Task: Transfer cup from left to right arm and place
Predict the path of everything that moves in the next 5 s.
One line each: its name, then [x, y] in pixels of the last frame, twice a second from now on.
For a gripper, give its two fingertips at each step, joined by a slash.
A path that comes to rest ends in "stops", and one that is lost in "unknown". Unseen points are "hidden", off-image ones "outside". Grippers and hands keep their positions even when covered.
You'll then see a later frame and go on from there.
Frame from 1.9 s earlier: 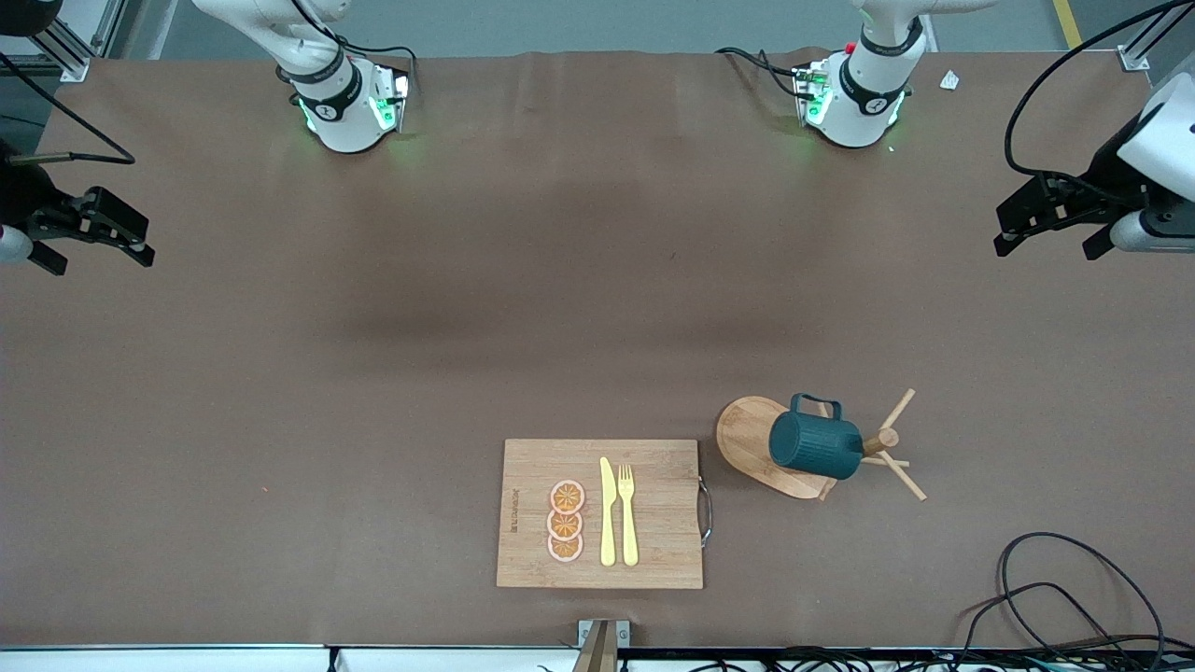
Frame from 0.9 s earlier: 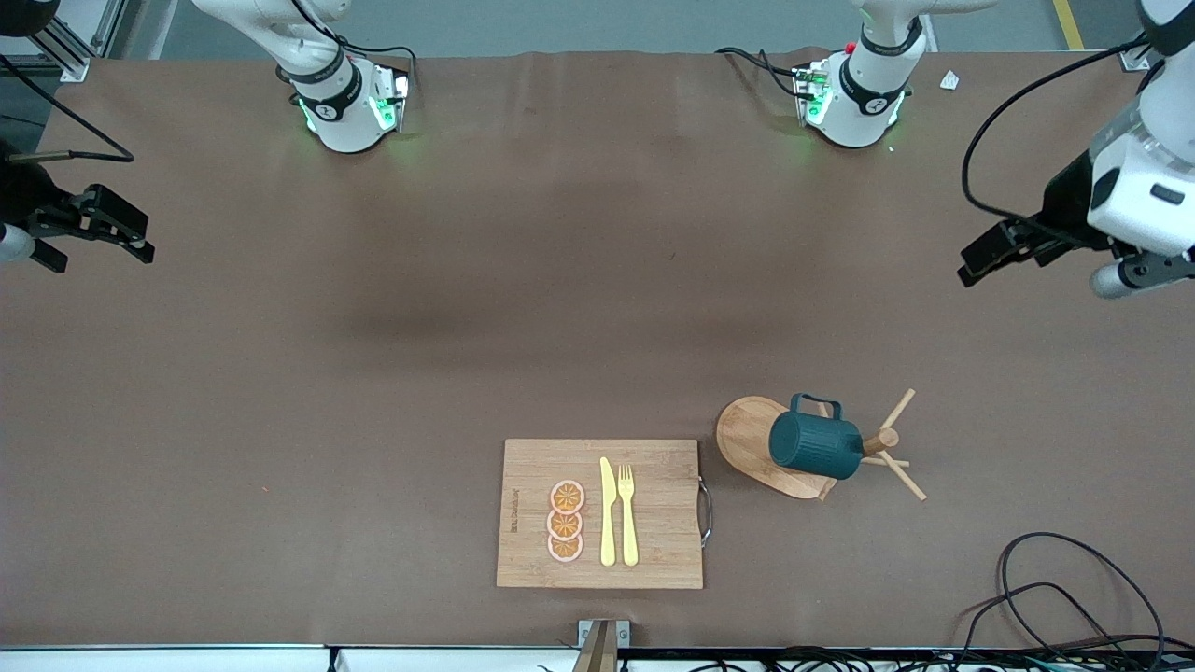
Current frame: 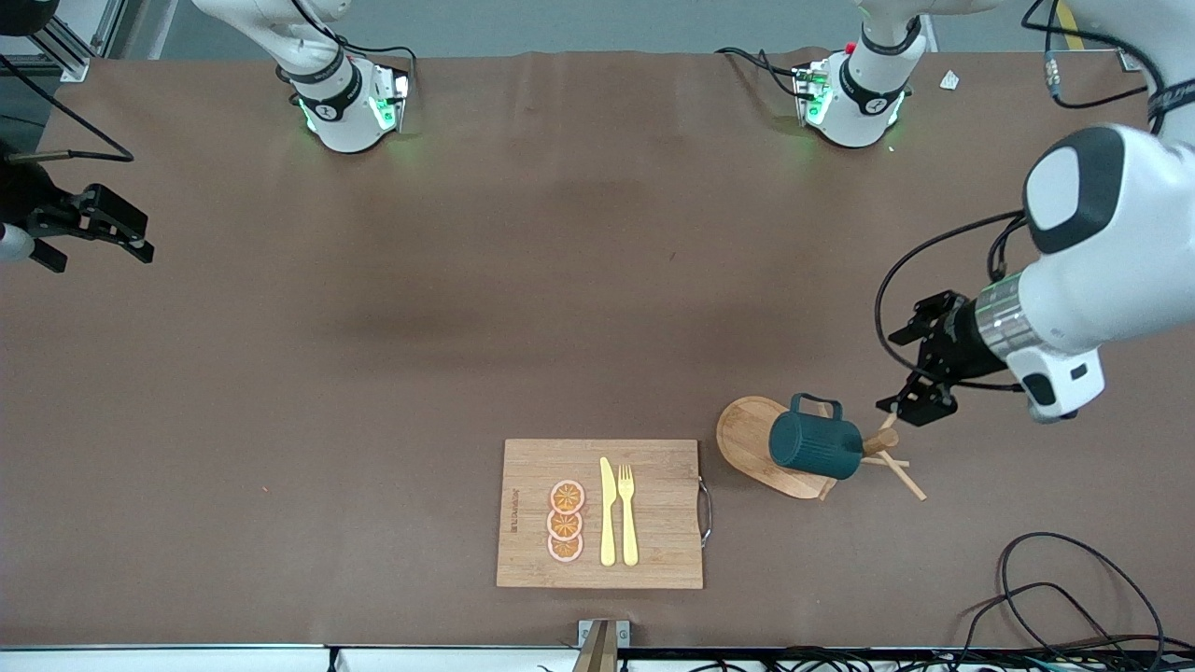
dark teal cup: [814, 441] [814, 441] [813, 441] [806, 445] [789, 441] [772, 436] [711, 402] [635, 358] [590, 335] [558, 319] [531, 306]
robot's left gripper: [882, 406]/[892, 344] [839, 459]/[842, 398] [827, 479]/[826, 419] [813, 484]/[811, 425] [809, 482]/[807, 429] [782, 476]/[782, 422] [714, 438]/[722, 385] [613, 373]/[643, 334] [548, 329]/[592, 308] [516, 317]/[562, 307] [503, 306]/[548, 302]

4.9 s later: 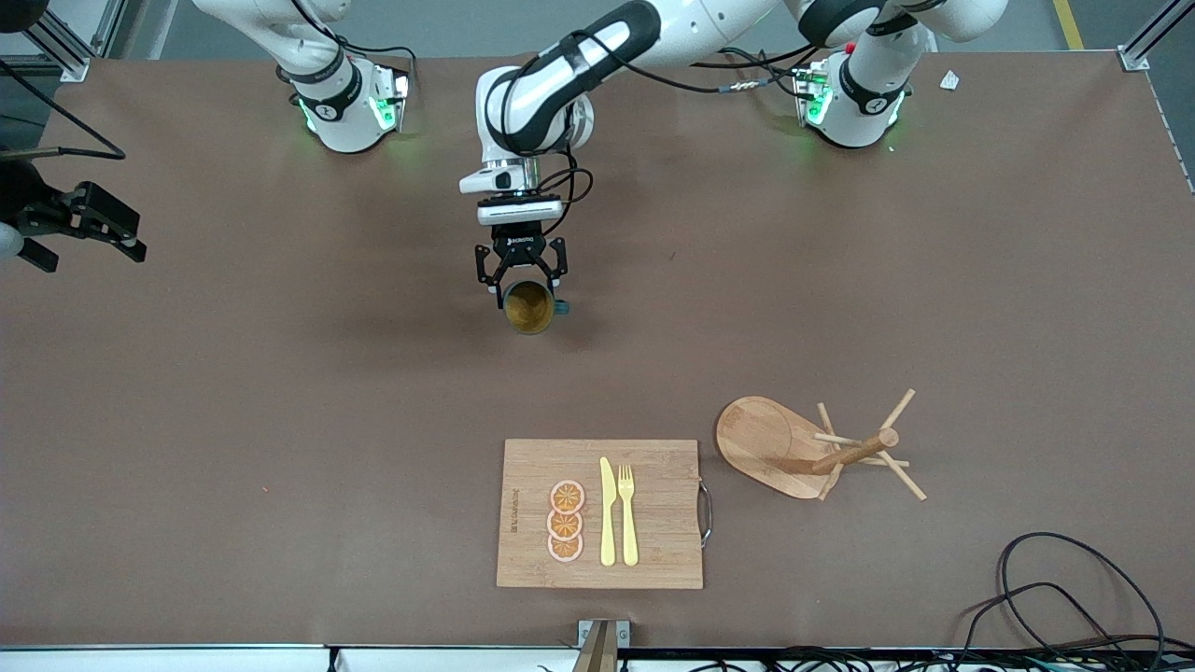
robot's left gripper: [503, 307]/[548, 302] [520, 311]/[562, 309] [516, 303]/[563, 300] [515, 276]/[562, 267] [515, 268]/[565, 250] [588, 320]/[650, 301] [727, 374]/[797, 360] [787, 385]/[859, 376] [810, 380]/[882, 377] [891, 358]/[969, 356] [988, 327]/[1068, 326]
robot's right gripper: [59, 265]/[141, 256] [59, 265]/[140, 256] [60, 264]/[141, 255] [61, 263]/[142, 253] [63, 263]/[144, 253] [202, 270]/[274, 266] [344, 288]/[406, 285] [433, 281]/[489, 280] [458, 303]/[510, 302] [481, 283]/[532, 283] [483, 290]/[533, 291]

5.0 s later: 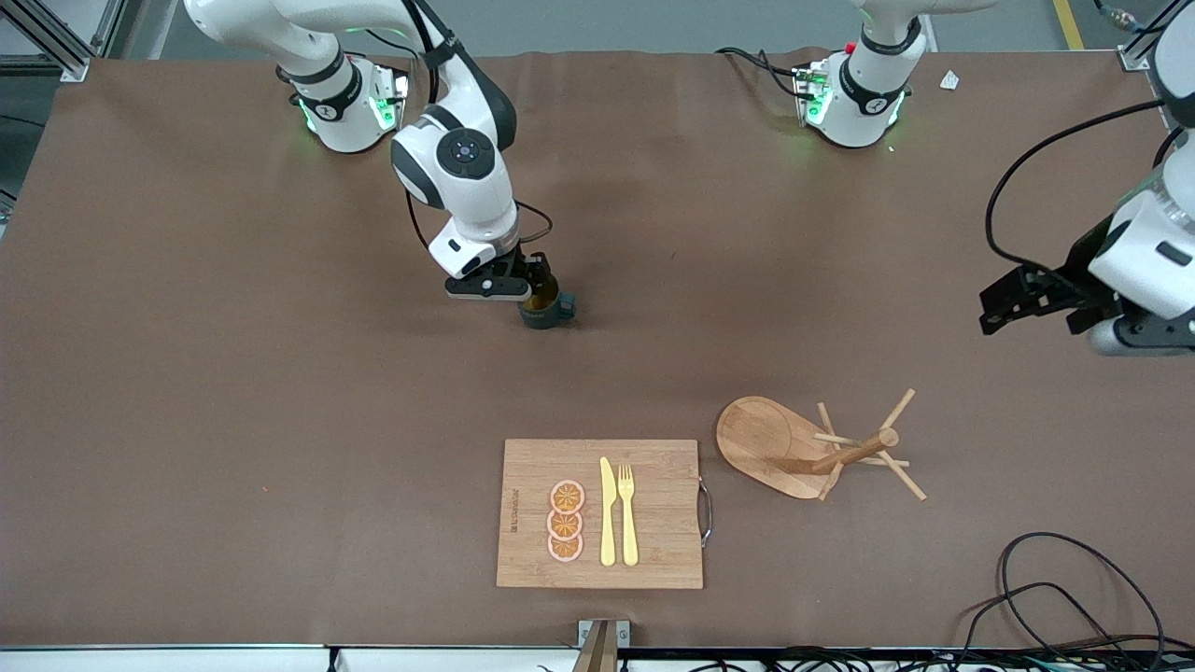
dark teal cup: [541, 299] [541, 299] [541, 299] [541, 300] [540, 302] [502, 318] [415, 330] [335, 332] [260, 332] [242, 337] [240, 337]
robot's left gripper: [987, 327]/[1068, 326] [1003, 271]/[1085, 269] [1001, 265]/[1083, 265] [1000, 264]/[1081, 264] [1000, 263]/[1082, 263] [1004, 263]/[1086, 263] [1028, 264]/[1111, 265] [1034, 263]/[1118, 264] stops
robot's right gripper: [483, 290]/[533, 291] [485, 290]/[534, 293] [492, 294]/[533, 297] [507, 298]/[520, 299] [514, 300]/[516, 300] [482, 315]/[484, 315] [383, 340]/[385, 340] [304, 342]/[305, 340] [233, 349]/[234, 347] [241, 350]/[240, 349] [253, 343]/[251, 342]

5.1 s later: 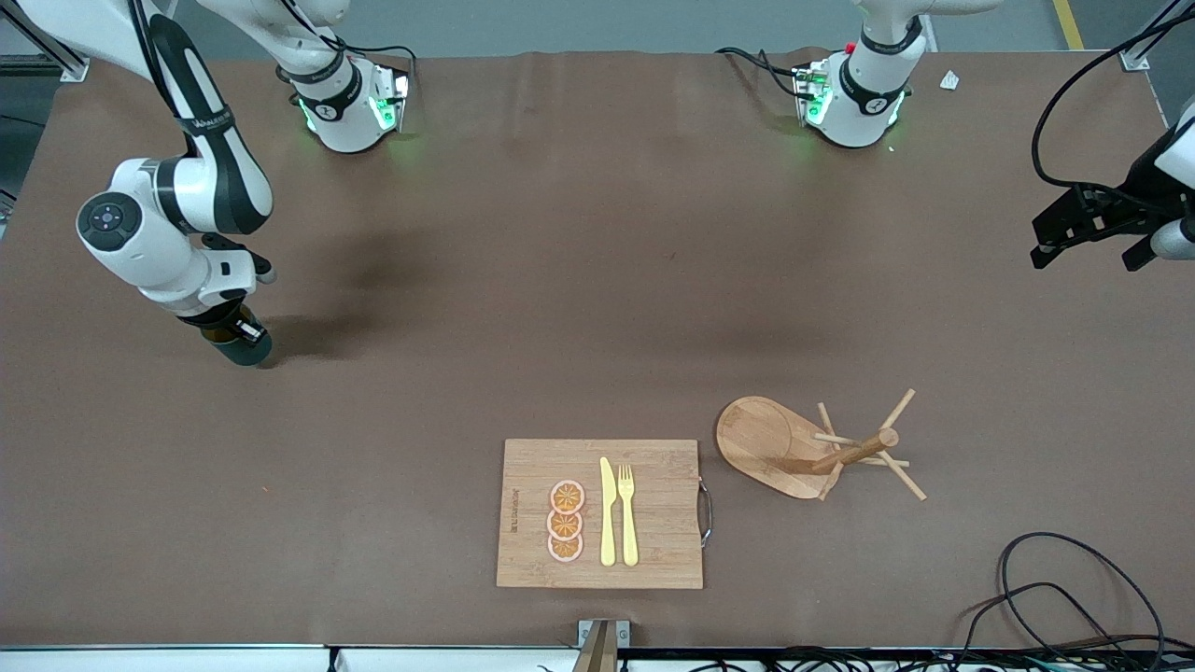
dark teal cup: [239, 336] [257, 327] [275, 317] [285, 312] stops
robot's left gripper: [1038, 263]/[1123, 265] [1045, 263]/[1130, 264] [1047, 263]/[1132, 264] [1051, 265]/[1136, 265] [1052, 267]/[1138, 269] [1069, 248]/[1159, 251] [1069, 246]/[1159, 249] [1064, 246]/[1153, 249] [1090, 244]/[1179, 245] [1102, 240]/[1193, 247] [1083, 235]/[1175, 245]
robot's right gripper: [251, 342]/[250, 341] [280, 322]/[279, 321] [293, 319]/[292, 318] [302, 318]/[280, 306] [297, 319]/[257, 298] [236, 347]/[198, 319] [160, 366]/[153, 314] [117, 332]/[153, 271] [80, 272]/[145, 239] [64, 249]/[135, 241] [51, 236]/[130, 240]

